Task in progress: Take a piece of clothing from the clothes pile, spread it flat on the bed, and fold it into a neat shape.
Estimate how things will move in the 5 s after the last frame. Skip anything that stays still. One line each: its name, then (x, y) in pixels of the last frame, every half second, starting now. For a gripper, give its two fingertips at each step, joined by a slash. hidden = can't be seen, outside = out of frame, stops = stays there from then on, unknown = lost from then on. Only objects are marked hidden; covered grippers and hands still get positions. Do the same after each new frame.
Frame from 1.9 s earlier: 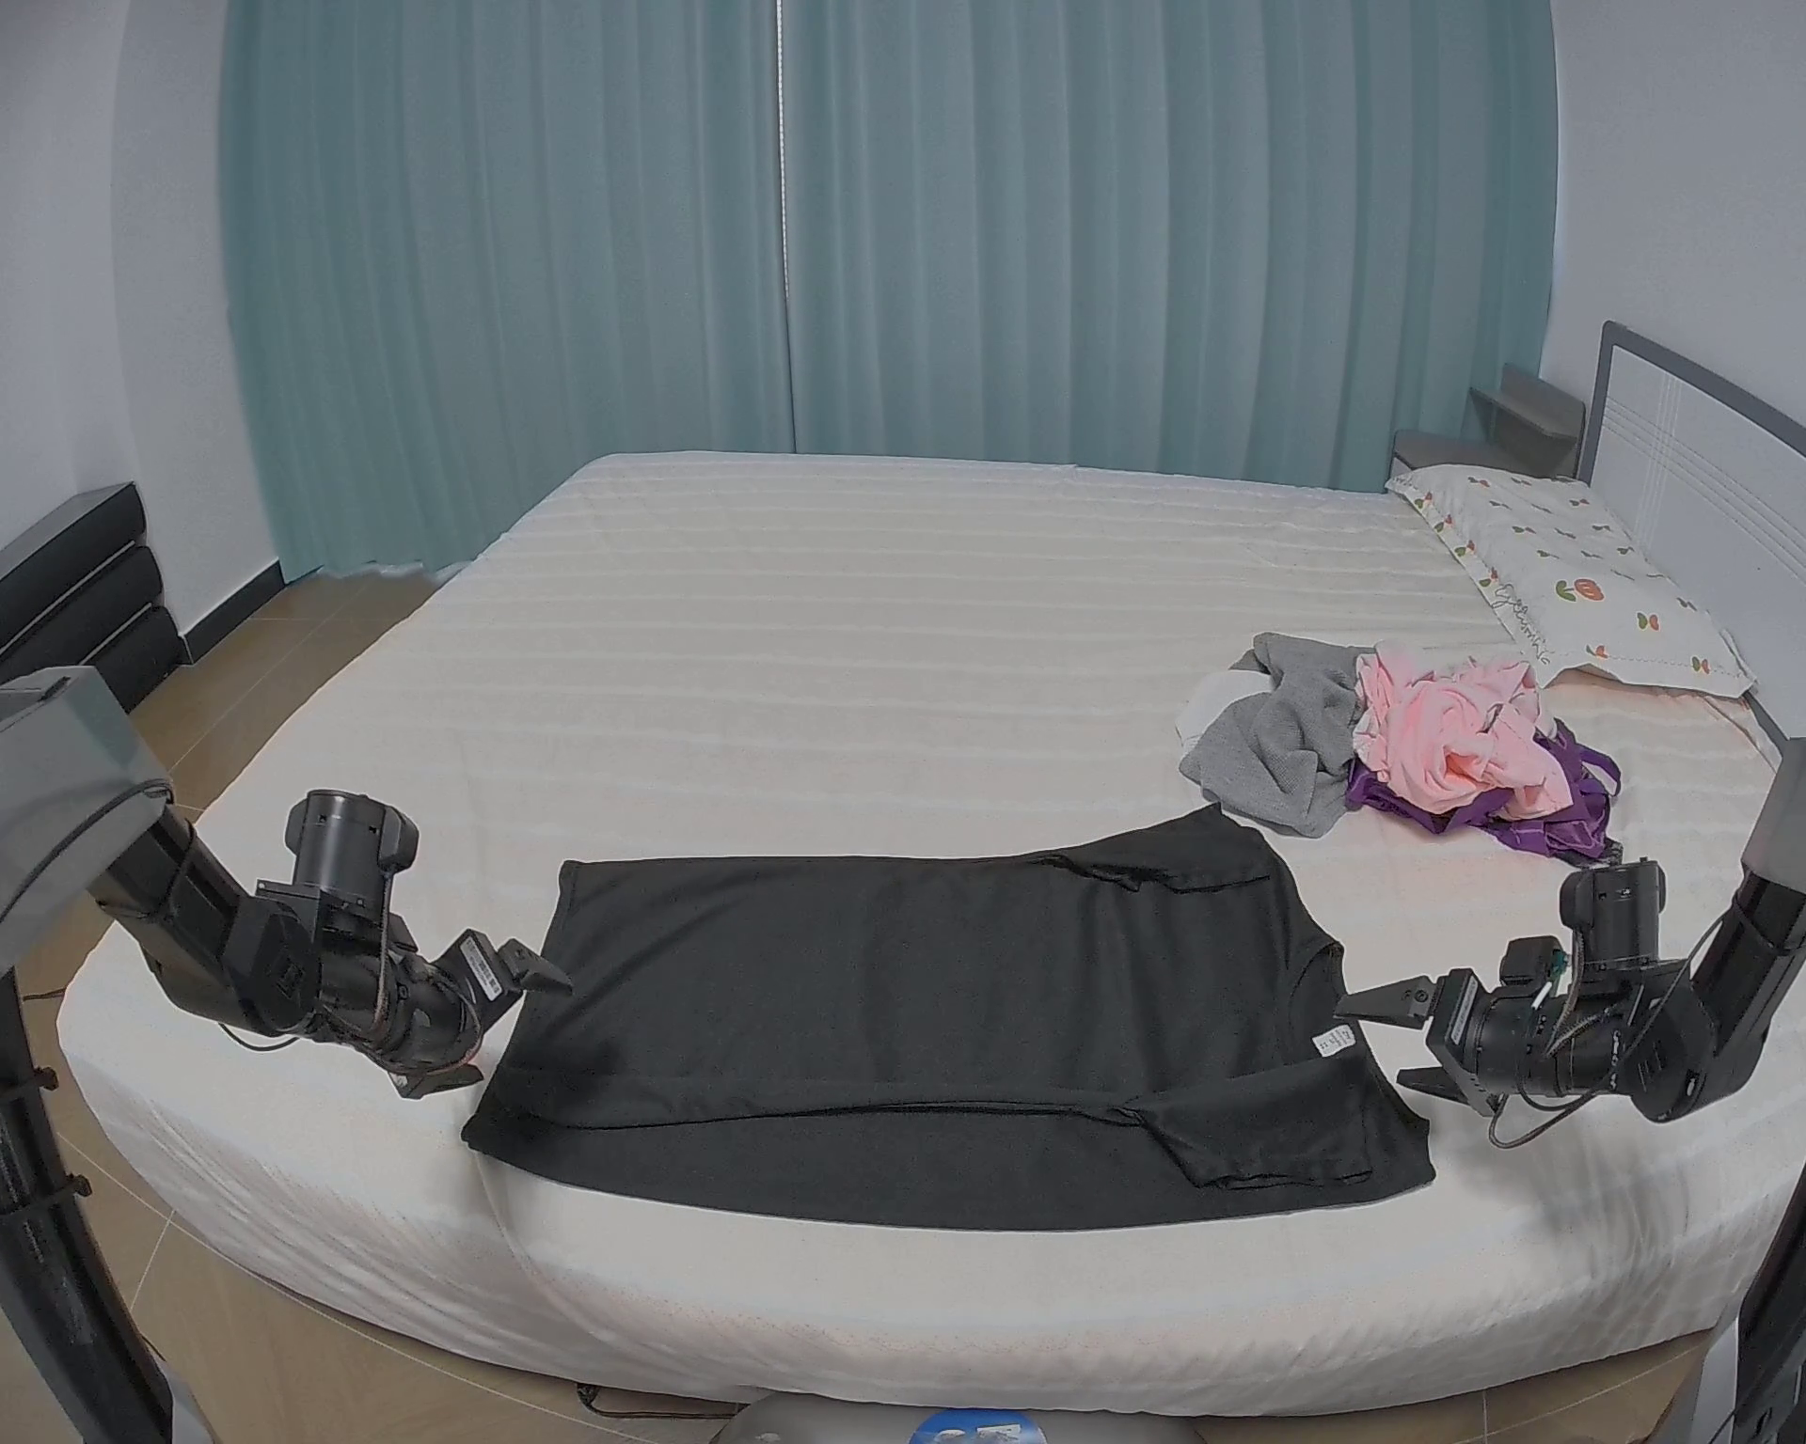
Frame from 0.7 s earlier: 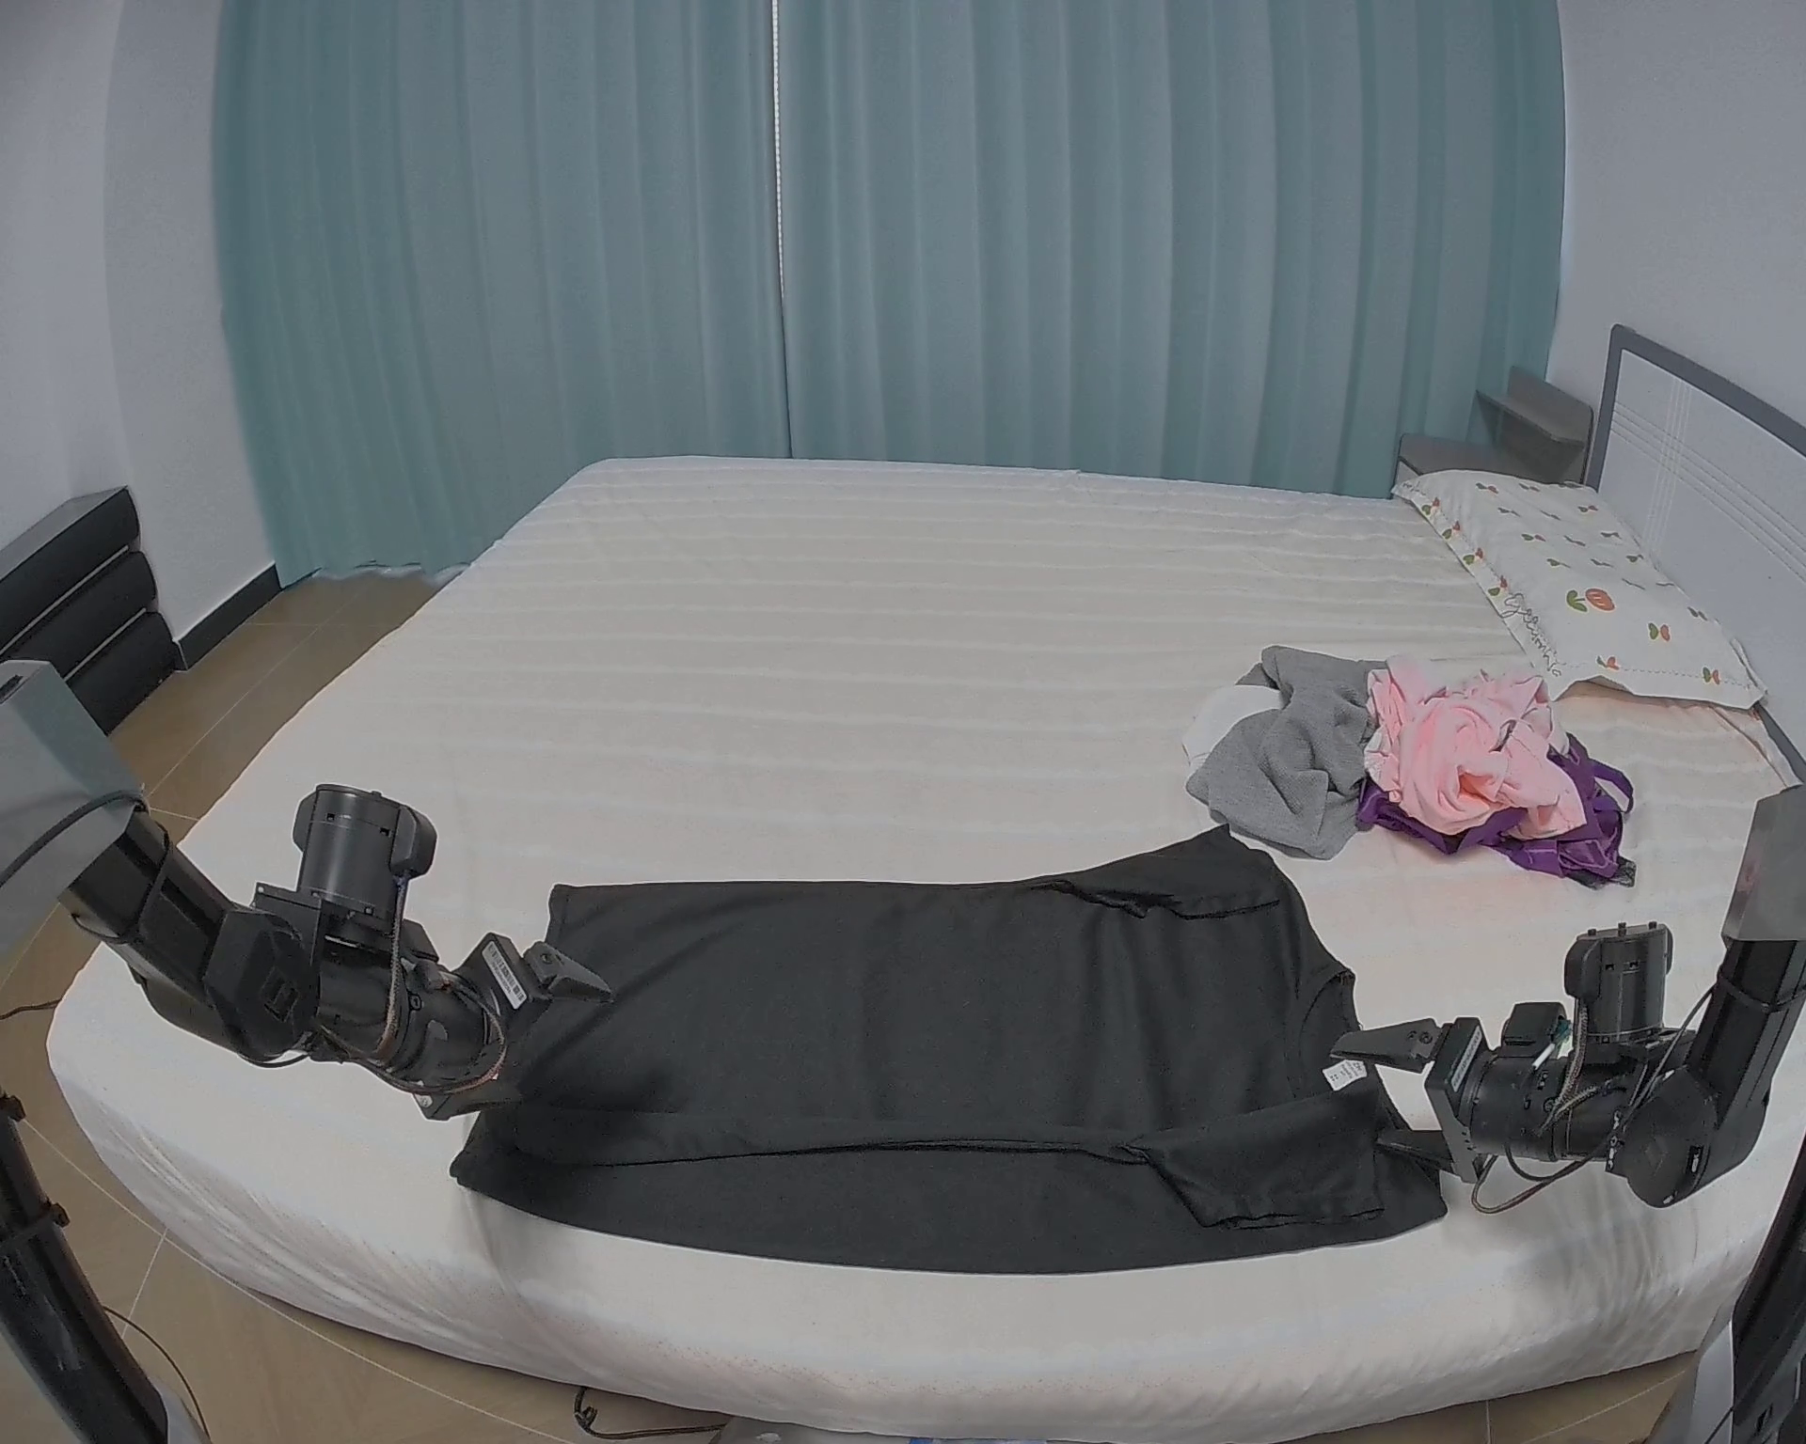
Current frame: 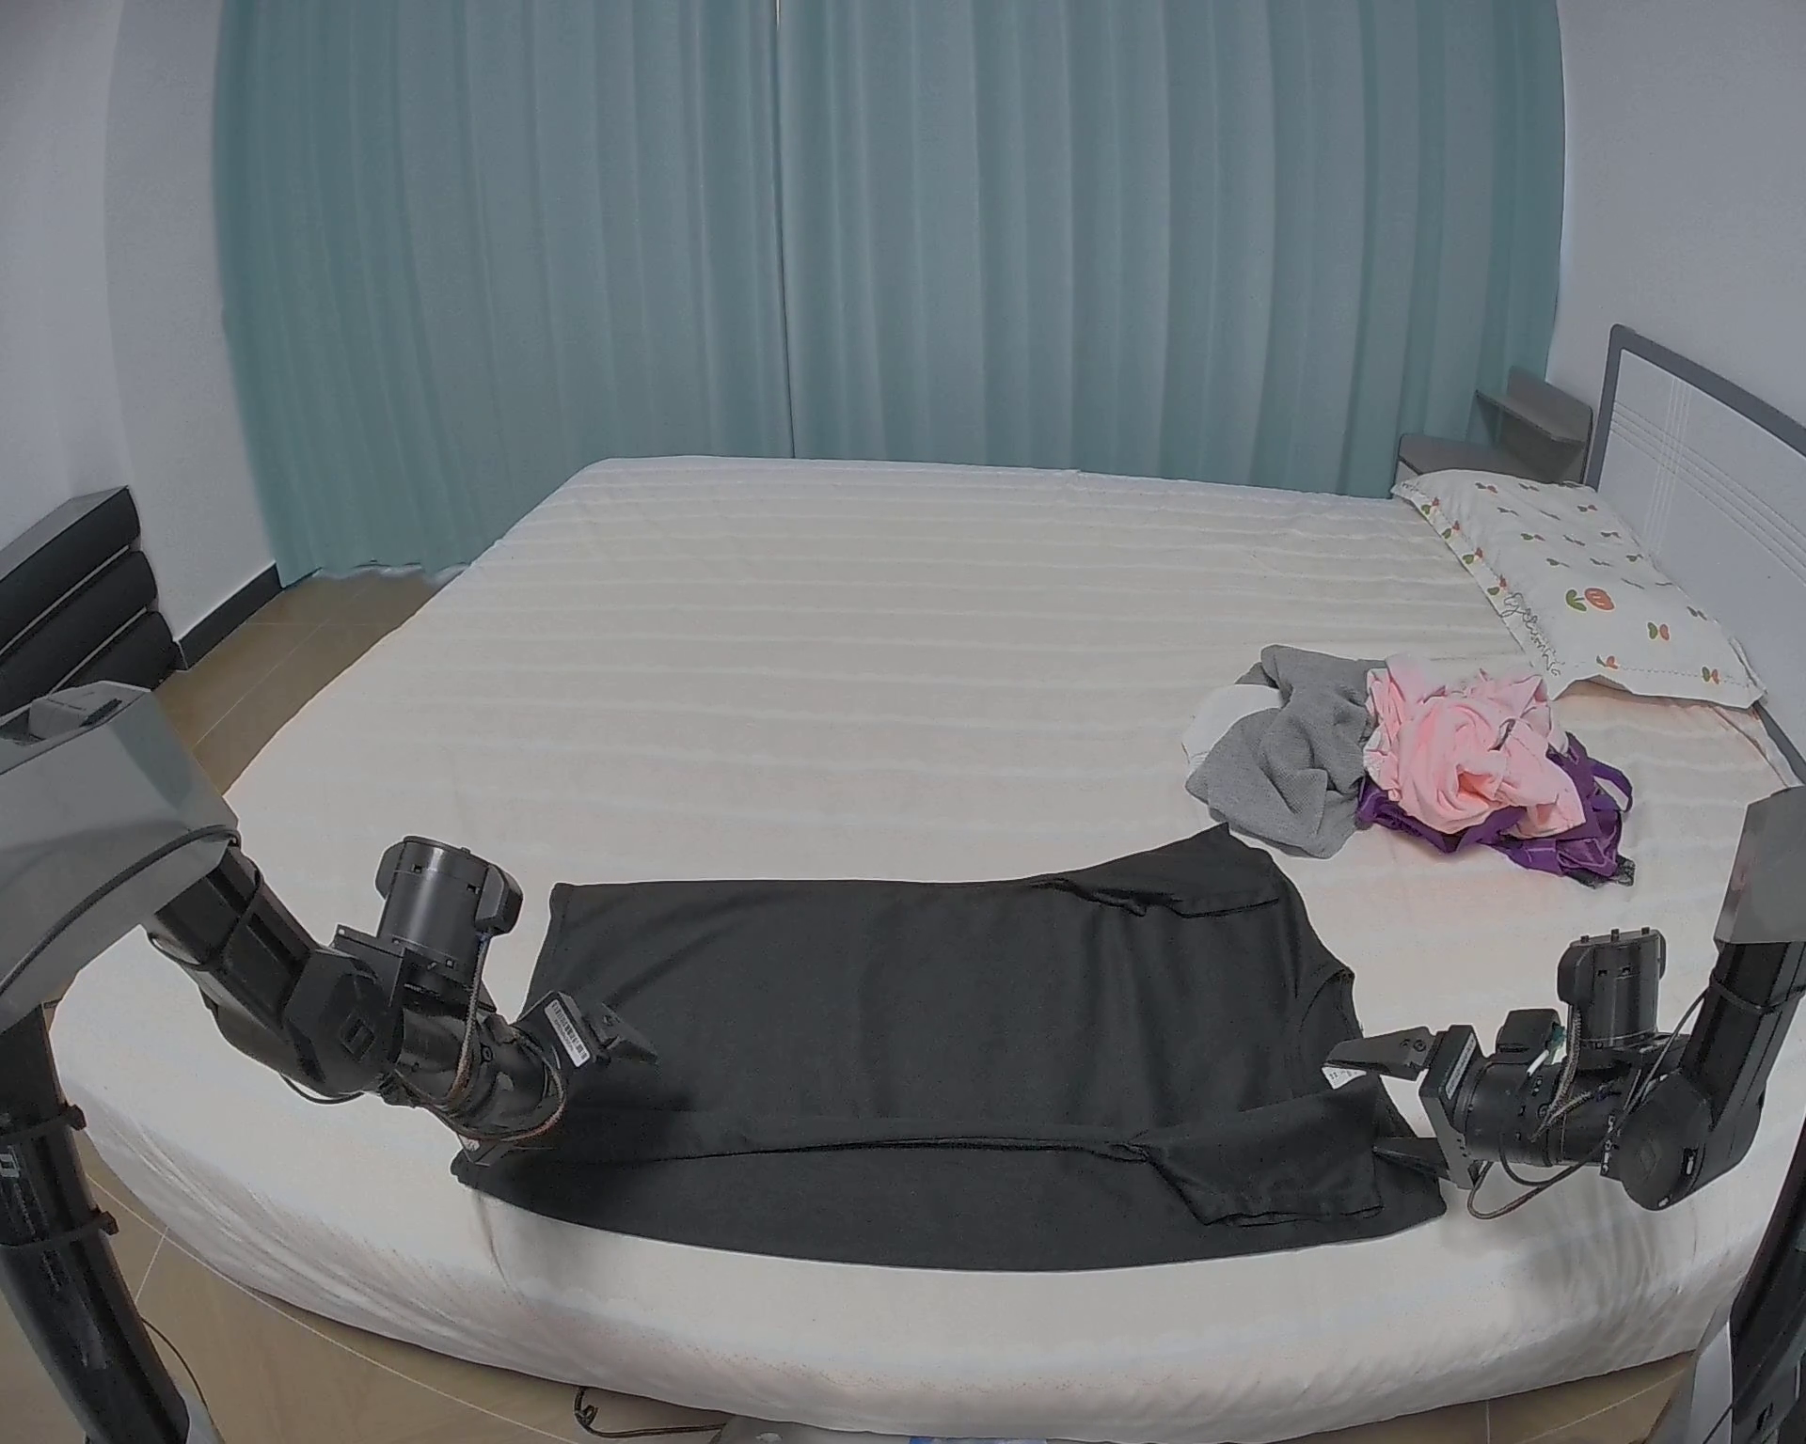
robot's left gripper: (550, 1135)/(649, 1054) (553, 1111)/(642, 1023) (546, 1046)/(617, 943) (555, 1068)/(635, 966) (589, 1138)/(685, 1051) (576, 1089)/(666, 1003) (547, 1011)/(619, 910) (524, 1021)/(604, 931) (528, 1033)/(612, 963) (560, 1028)/(566, 1022) (534, 1022)/(540, 1018)

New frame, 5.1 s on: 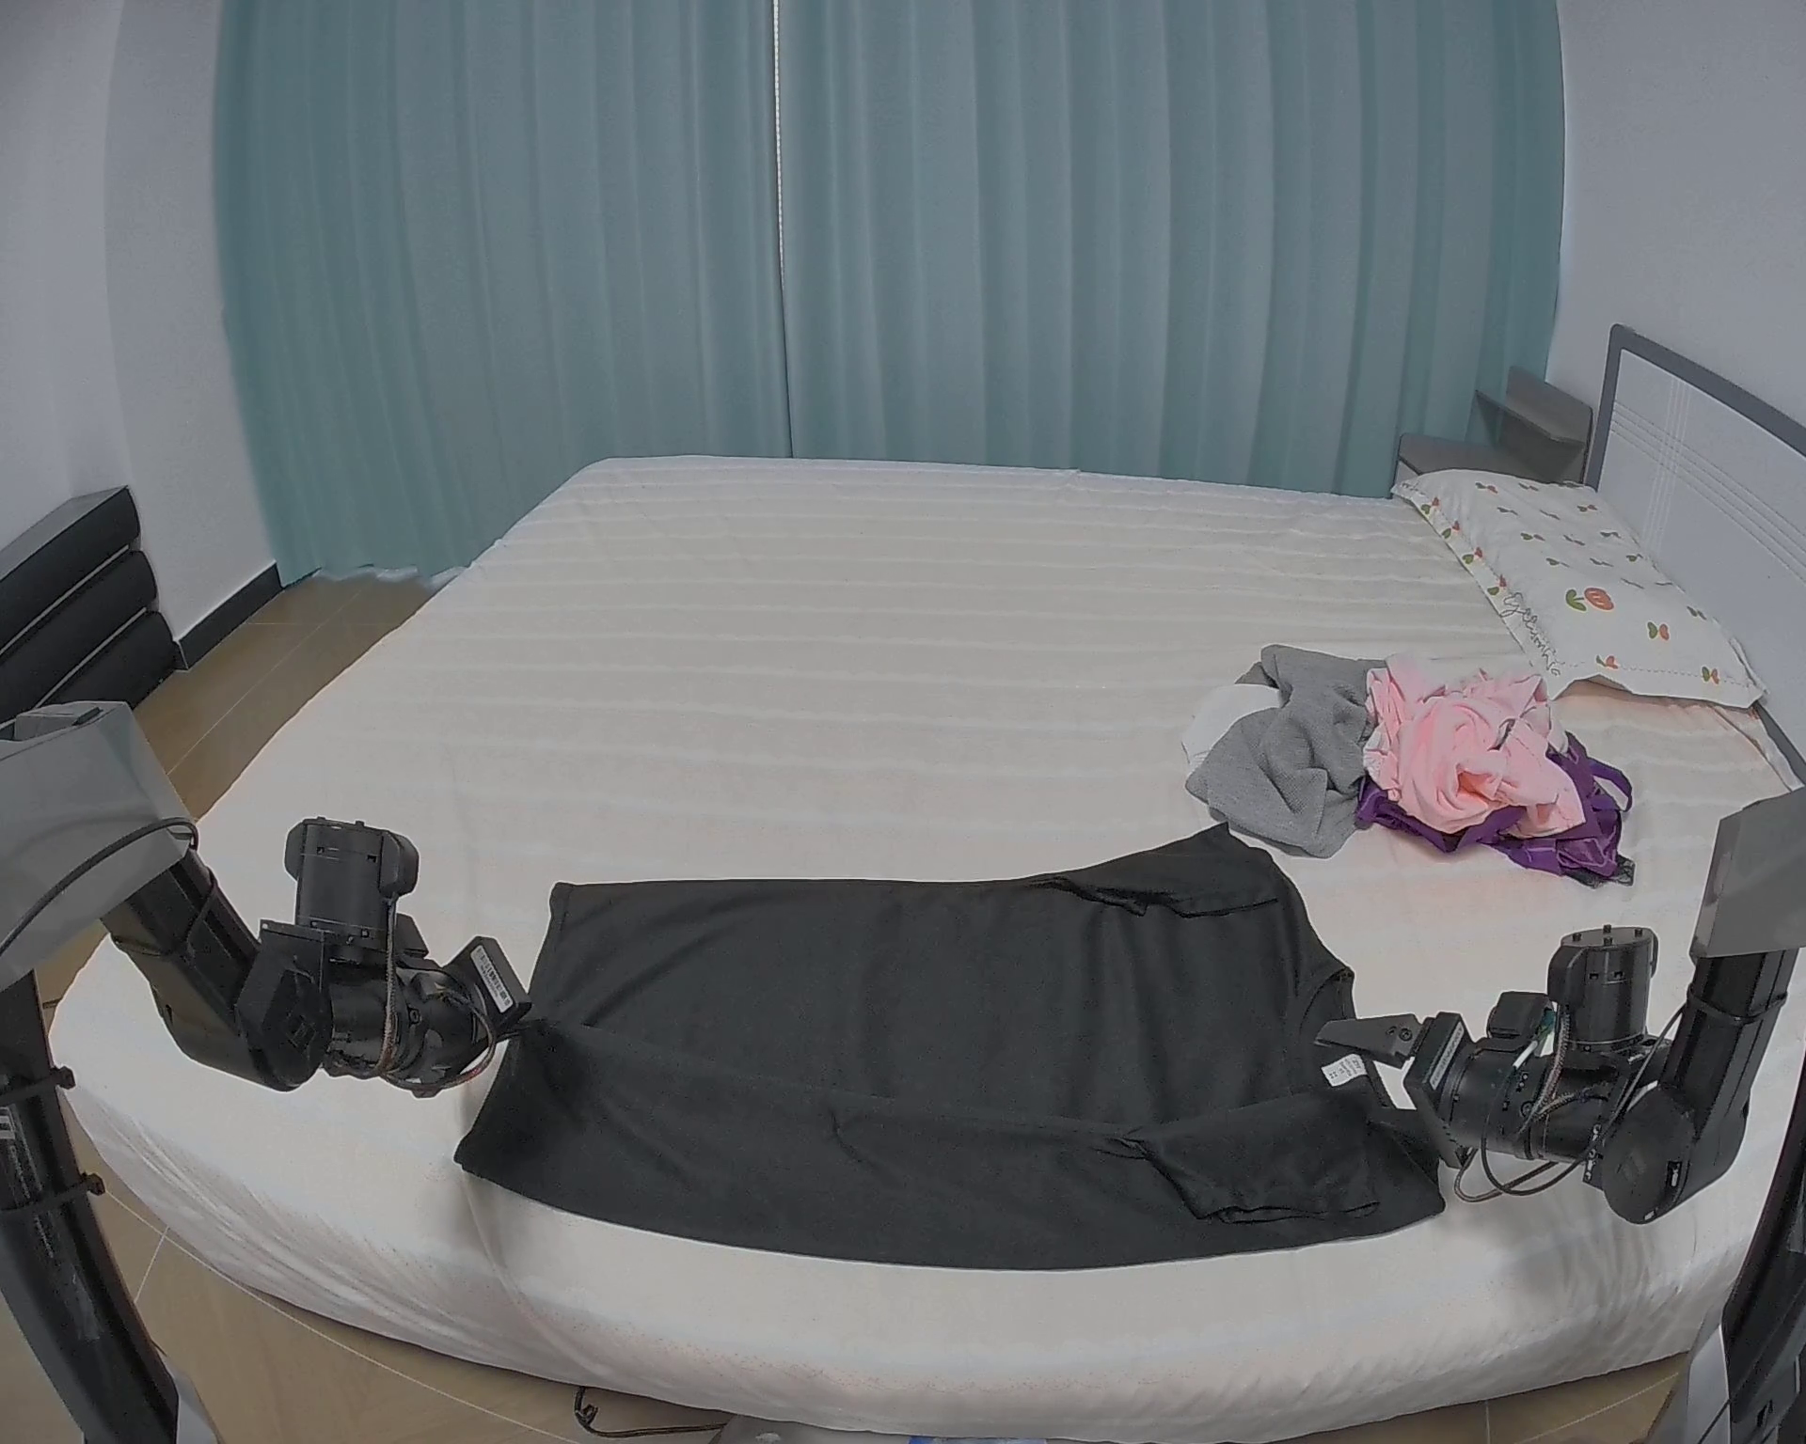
robot's left gripper: (530, 1019)/(535, 1015) (525, 1022)/(530, 1017) (524, 1025)/(529, 1021) (525, 1026)/(530, 1021) (519, 1030)/(524, 1025) (499, 1035)/(504, 1031) (480, 1053)/(485, 1048) (447, 1065)/(453, 1061) (436, 1083)/(442, 1078) (428, 1102)/(433, 1098) (404, 1096)/(410, 1092)
robot's right gripper: (1324, 1037)/(1374, 1114) (1304, 1041)/(1365, 1093) (1299, 1024)/(1362, 1069) (1315, 1083)/(1348, 1097) (1345, 1093)/(1349, 1095) (1377, 1094)/(1380, 1096) (1413, 1079)/(1416, 1081) (1429, 1058)/(1432, 1060) (1439, 1073)/(1442, 1075) (1445, 1085)/(1448, 1086) (1460, 1121)/(1463, 1122)

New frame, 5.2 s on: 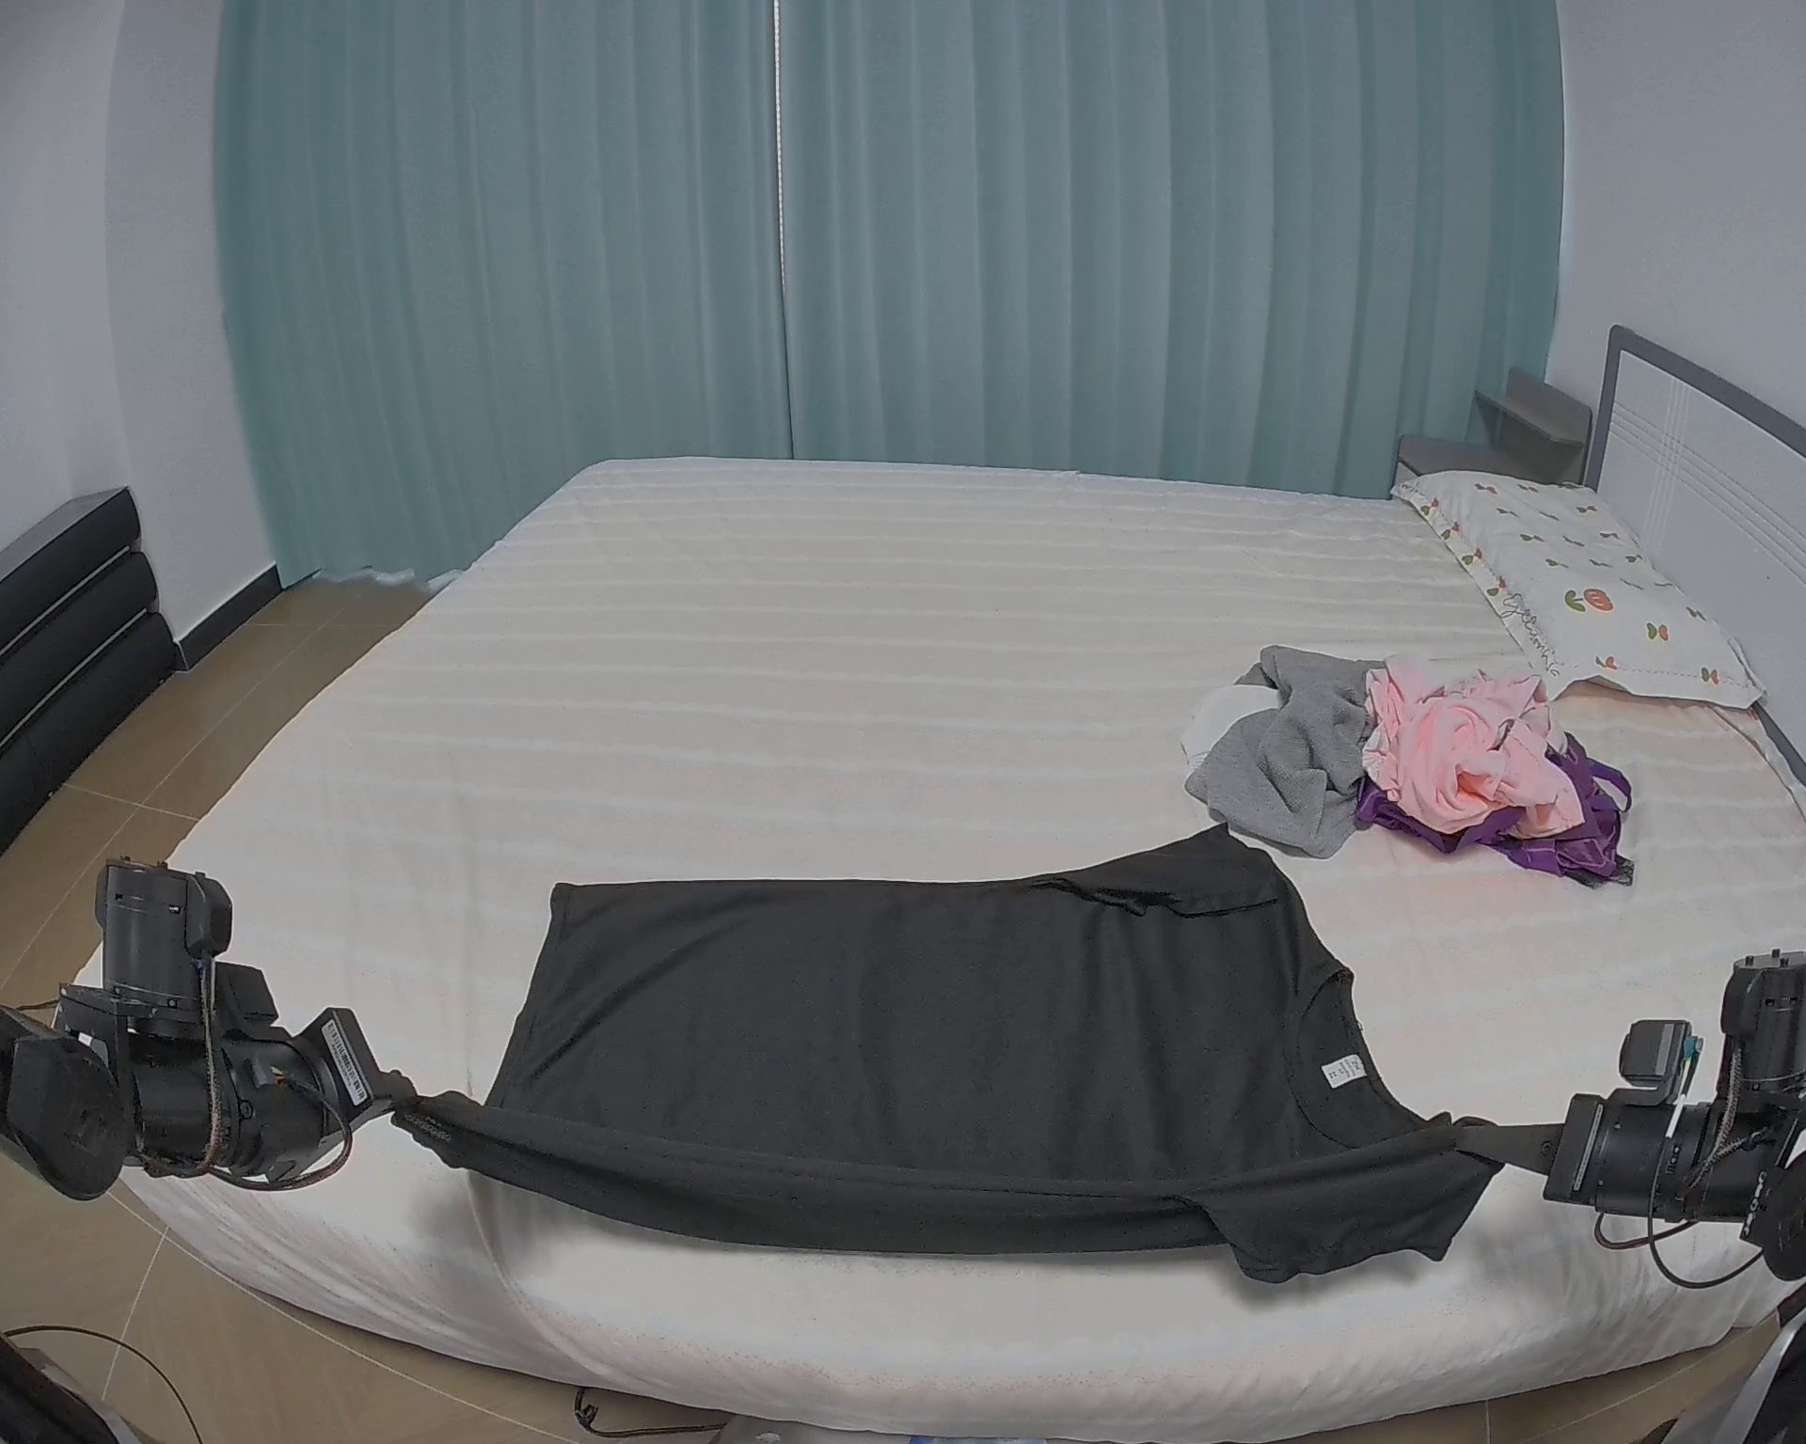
robot's left gripper: (402, 1093)/(408, 1088) (414, 1080)/(420, 1076) (444, 1076)/(449, 1071) (477, 1069)/(483, 1064) (514, 1078)/(519, 1074) (536, 1094)/(542, 1091) (539, 1098)/(545, 1094) (511, 1062)/(517, 1057) (512, 1050)/(518, 1045) (526, 1068)/(531, 1064) (478, 1089)/(567, 1015)
robot's right gripper: (1465, 1137)/(1468, 1138) (1456, 1131)/(1460, 1132) (1428, 1110)/(1431, 1112) (1403, 1083)/(1407, 1084) (1382, 1079)/(1386, 1081) (1364, 1088)/(1367, 1090) (1359, 1094)/(1362, 1096) (1368, 1071)/(1372, 1073) (1363, 1064)/(1367, 1066) (1351, 1072)/(1356, 1074) (1324, 1016)/(1380, 1075)

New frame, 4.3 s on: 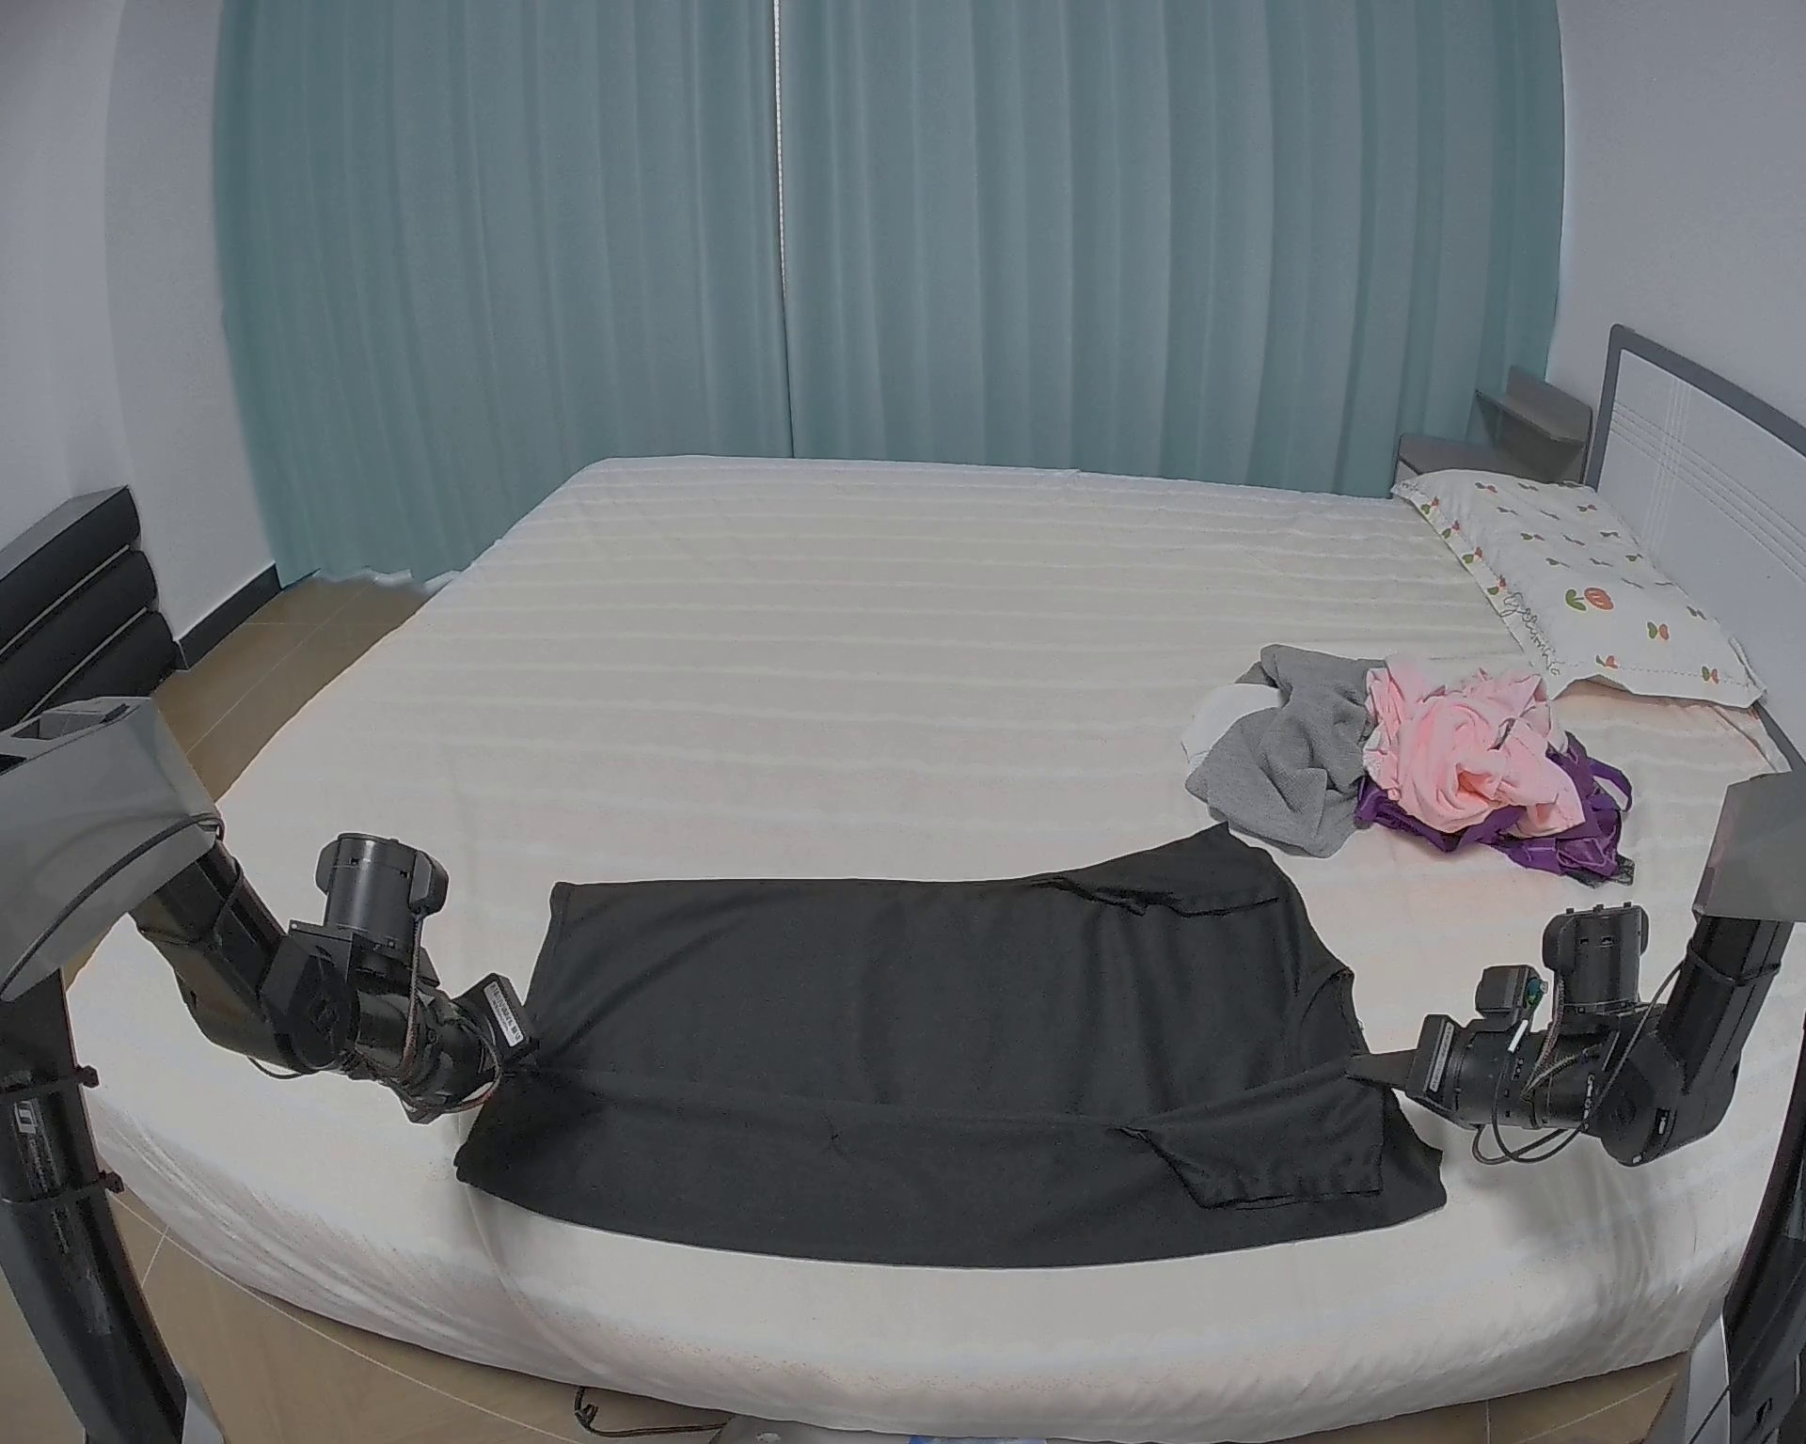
robot's left gripper: (521, 1063)/(527, 1059) (502, 1090)/(561, 1046) (446, 1031)/(530, 948) (498, 891)/(575, 809) (545, 886)/(615, 813) (553, 903)/(619, 837) (572, 878)/(576, 874) (570, 885)/(574, 881) stops
robot's right gripper: (1354, 1068)/(1357, 1070) (1321, 1049)/(1379, 1089) (1342, 960)/(1378, 1044) (1343, 958)/(1373, 1050) (1329, 988)/(1359, 1078) (1324, 995)/(1356, 1084) (1296, 961)/(1340, 1048) (1219, 859)/(1280, 948) (1153, 851)/(1223, 932) (1140, 776)/(1203, 855) (1181, 699)/(1237, 773)

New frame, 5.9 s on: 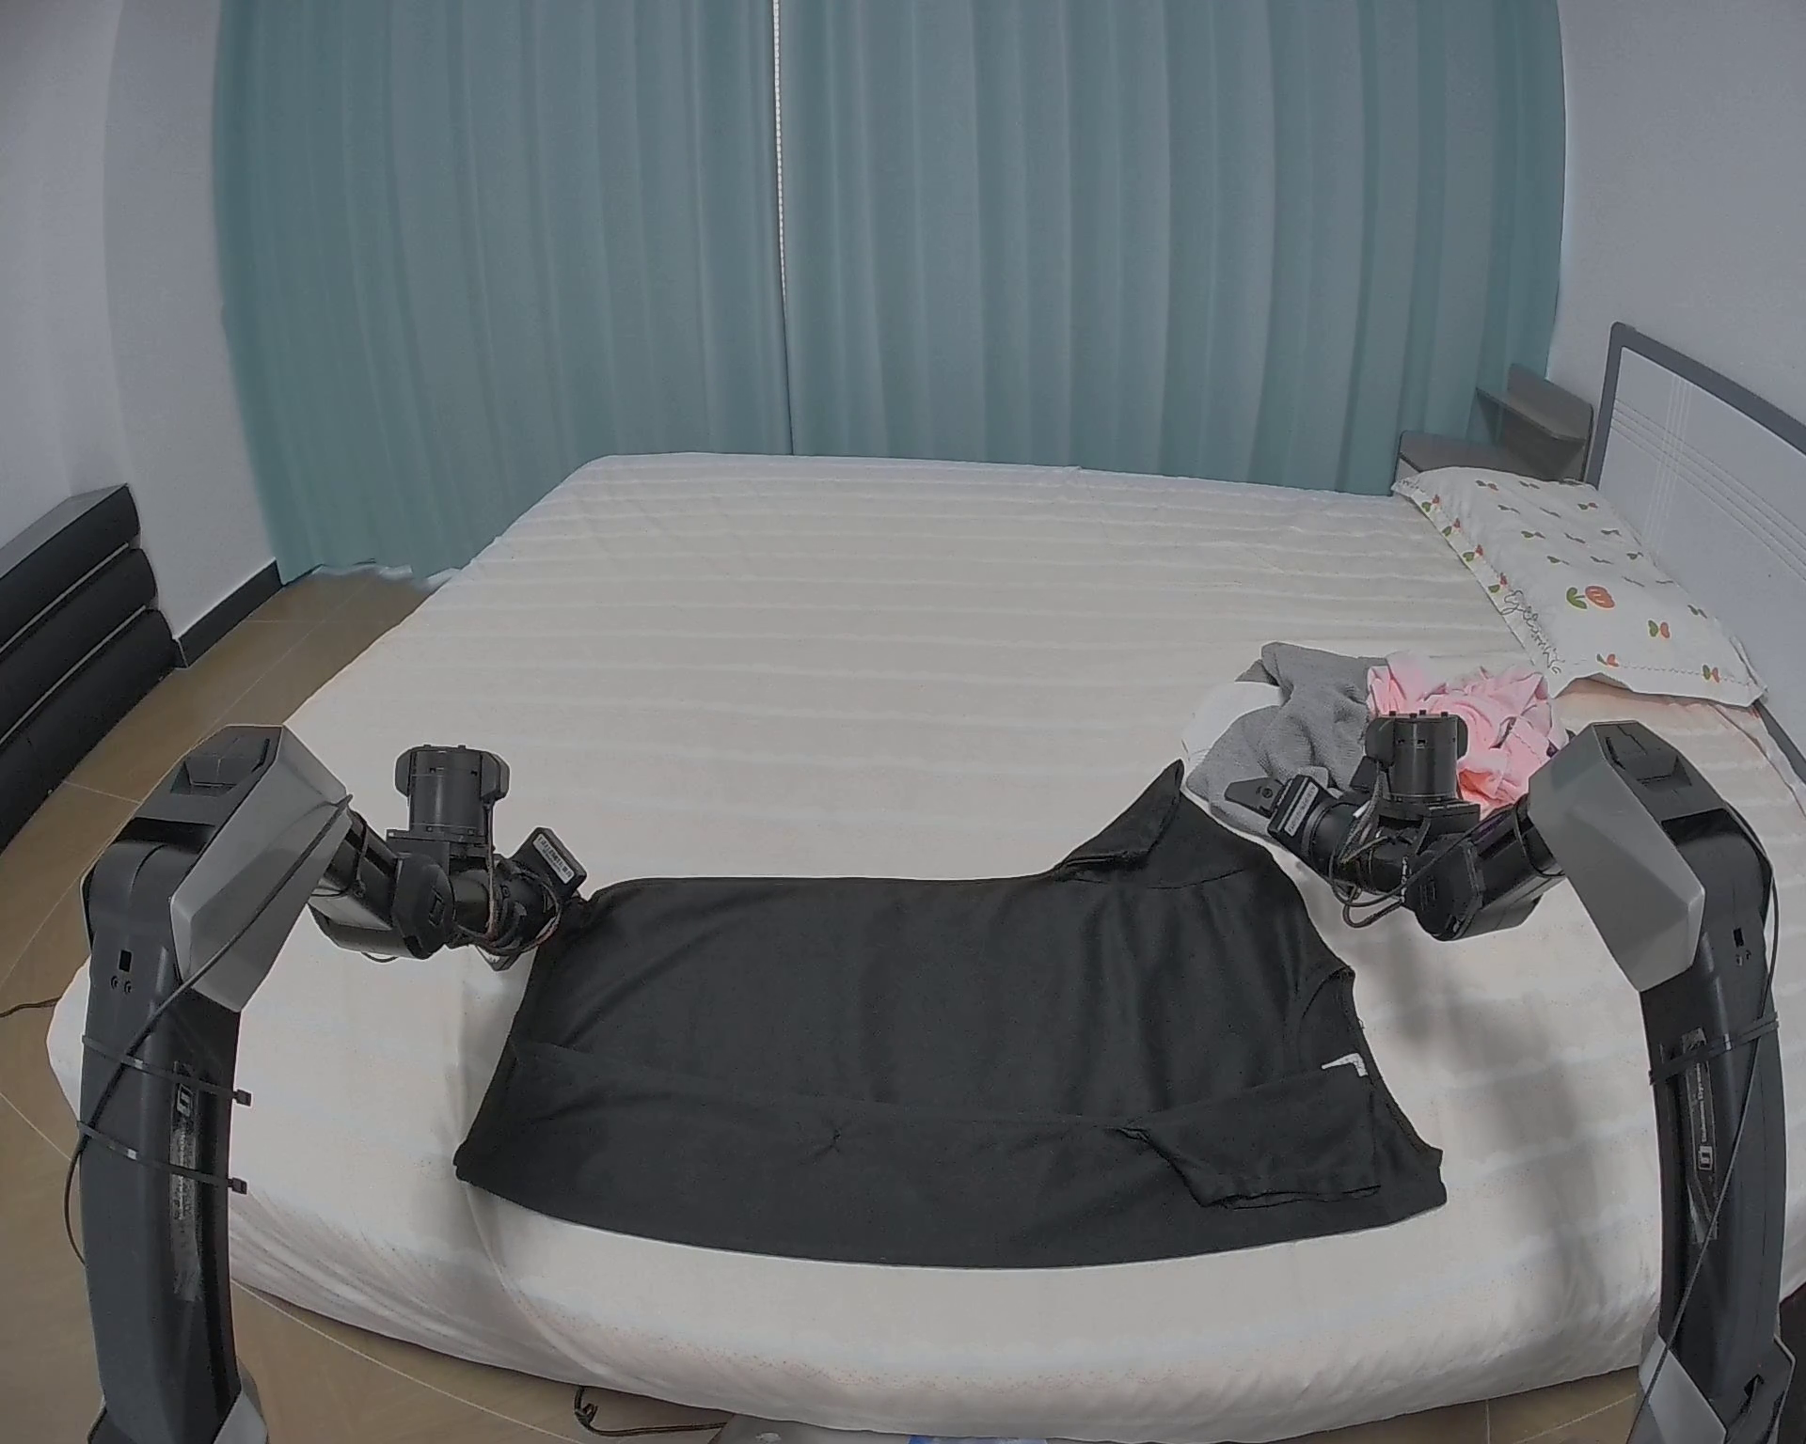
black T-shirt: (968, 1060) (968, 1060) (968, 1058) (966, 1051) (960, 1042) (957, 1035) (957, 1035) (954, 1052) (951, 1074) (957, 1094) (962, 1103)
robot's left gripper: (570, 897)/(573, 893) (569, 897)/(573, 893) (564, 880)/(568, 876) (545, 861)/(549, 856) (529, 842)/(533, 838) (518, 826)/(522, 822) (516, 824)/(519, 819) (517, 838)/(521, 833) (507, 863)/(511, 858) (500, 917)/(504, 913) (494, 948)/(499, 943)
robot's right gripper: (1233, 796)/(1302, 853) (1241, 839)/(1279, 868) (1269, 843)/(1273, 846) (1298, 825)/(1301, 829) (1314, 801)/(1317, 805) (1327, 796)/(1331, 800) (1328, 808)/(1332, 812) (1334, 865)/(1337, 868) (1343, 904)/(1346, 908) (1360, 965)/(1363, 968) (1370, 990)/(1374, 993)

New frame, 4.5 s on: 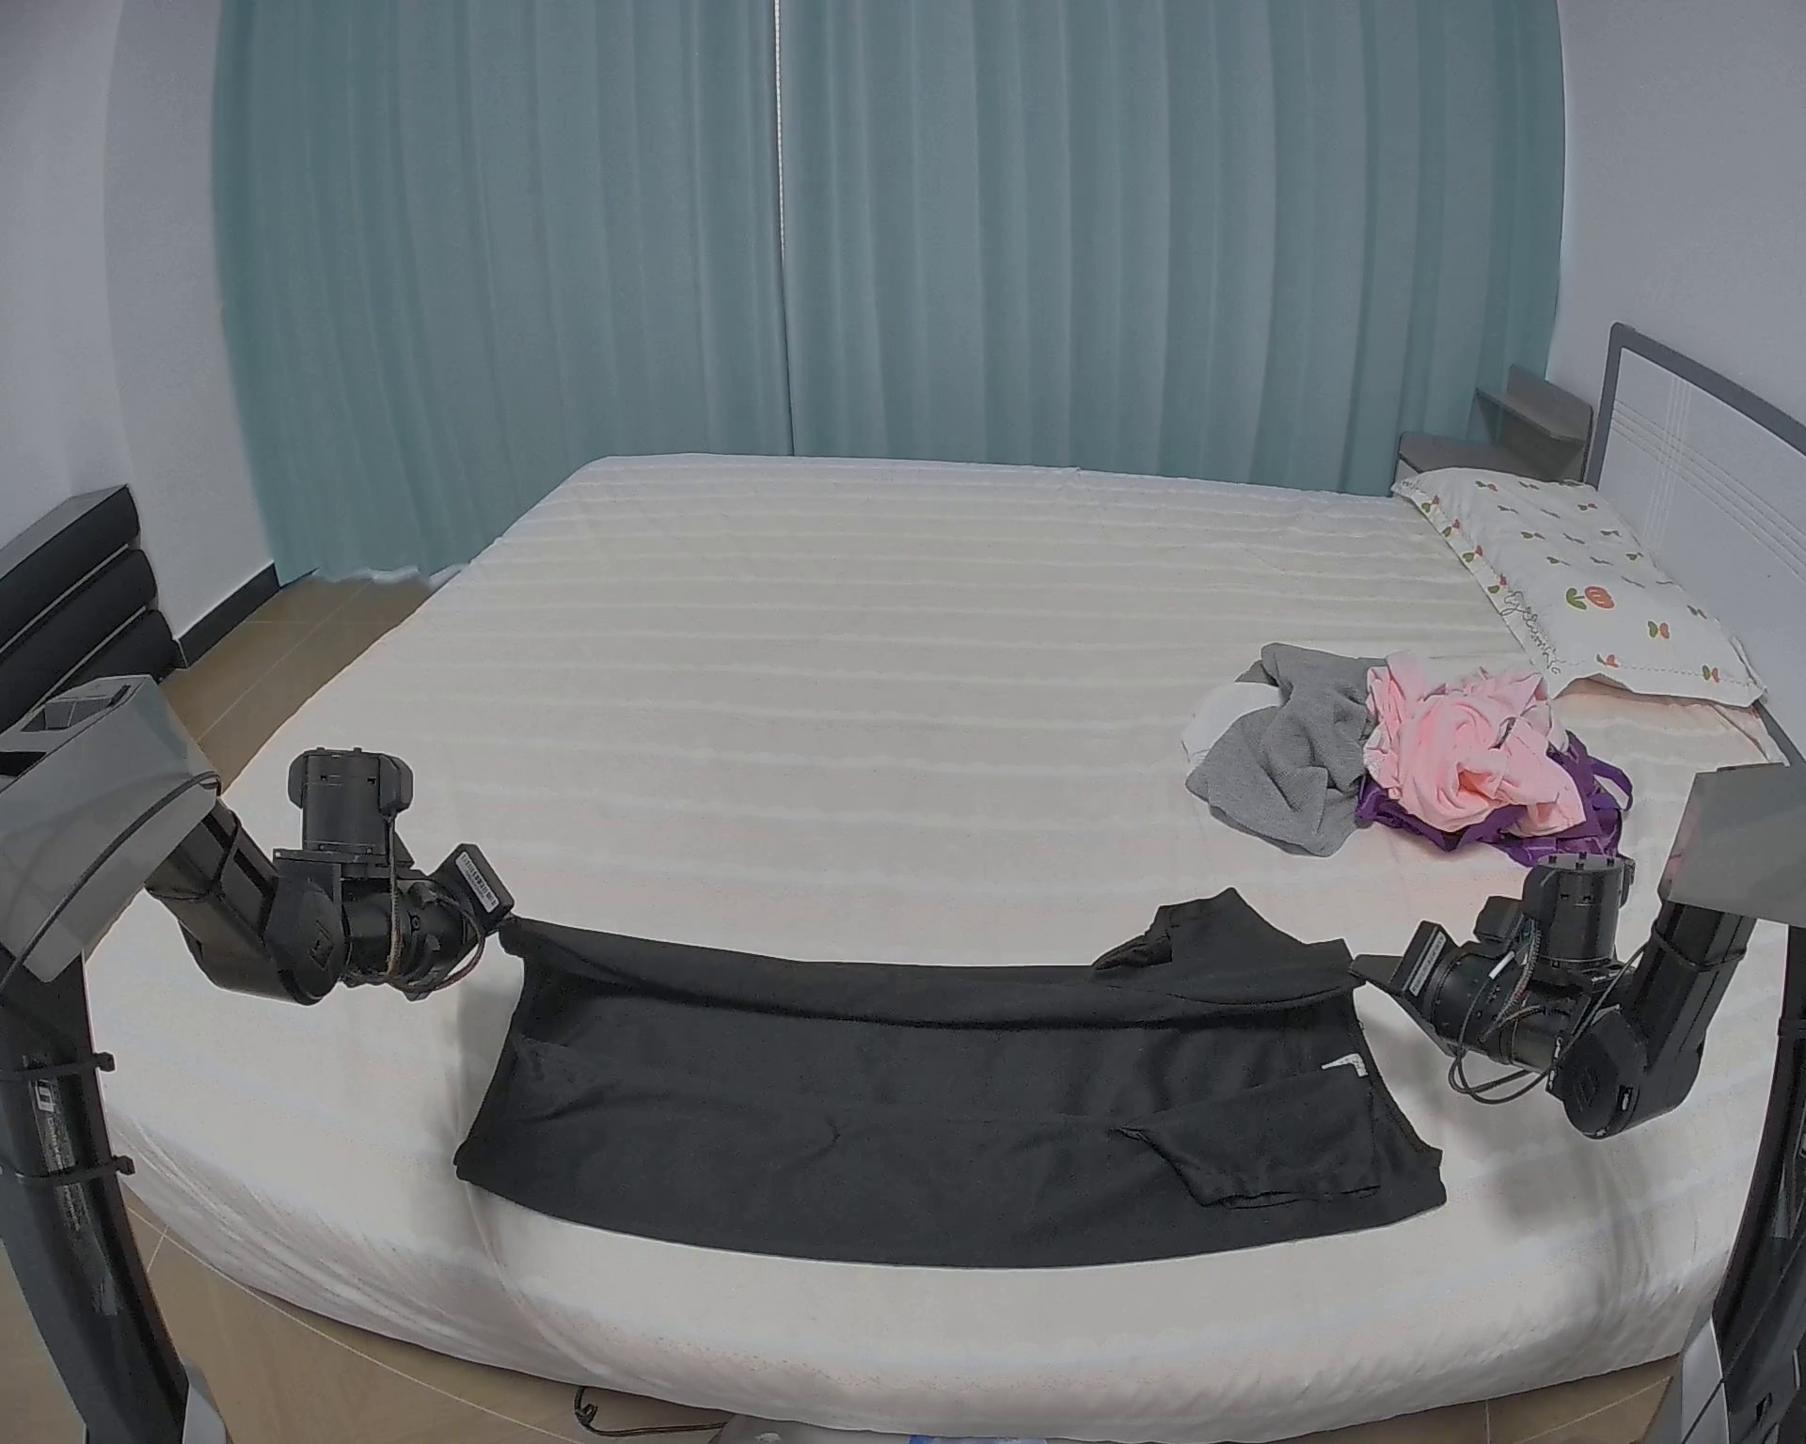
robot's left gripper: (500, 917)/(504, 913) (494, 948)/(499, 943) (498, 1006)/(503, 1002) (505, 1030)/(511, 1024) (466, 1038)/(545, 962) (501, 975)/(575, 895) (518, 989)/(579, 929) (521, 961)/(525, 956) stops
robot's right gripper: (1360, 965)/(1363, 968) (1370, 990)/(1374, 993) (1374, 1032)/(1377, 1034) (1366, 1074)/(1371, 1077) (1336, 972)/(1398, 1022) (1337, 924)/(1383, 996) (1339, 948)/(1385, 1019) (1342, 950)/(1389, 1022) (1340, 935)/(1387, 1006) (1341, 964)/(1347, 973) (1352, 957)/(1356, 963)

